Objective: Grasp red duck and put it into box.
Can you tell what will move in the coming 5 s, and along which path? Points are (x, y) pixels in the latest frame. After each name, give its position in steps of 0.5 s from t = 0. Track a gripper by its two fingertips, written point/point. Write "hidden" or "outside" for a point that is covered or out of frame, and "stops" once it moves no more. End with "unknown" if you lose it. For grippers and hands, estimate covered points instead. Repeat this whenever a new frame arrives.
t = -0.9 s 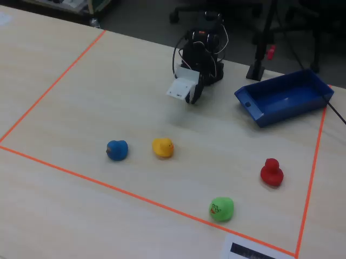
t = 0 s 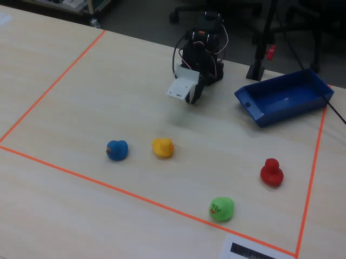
gripper: (189, 104)/(190, 104) (189, 104)/(190, 104) (189, 104)/(190, 104) (189, 104)/(190, 104) (189, 104)/(190, 104) (186, 105)/(188, 106) (209, 100)/(227, 102) (251, 128)/(277, 128) (259, 157)/(284, 158) (260, 167)/(286, 168) (262, 172)/(274, 173)

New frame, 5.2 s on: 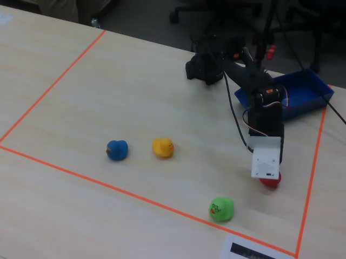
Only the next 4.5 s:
red rubber duck: (270, 174) (266, 133) (257, 88) (261, 84) (267, 89) (274, 94) (274, 98) stops
gripper: (266, 171)/(271, 172) (262, 134)/(267, 135) (249, 80)/(253, 80) (263, 76)/(267, 75) (281, 82)/(285, 81) (274, 91)/(287, 89) (231, 110)/(231, 110) (188, 107)/(188, 107) (181, 108)/(181, 108) (187, 103)/(187, 103)

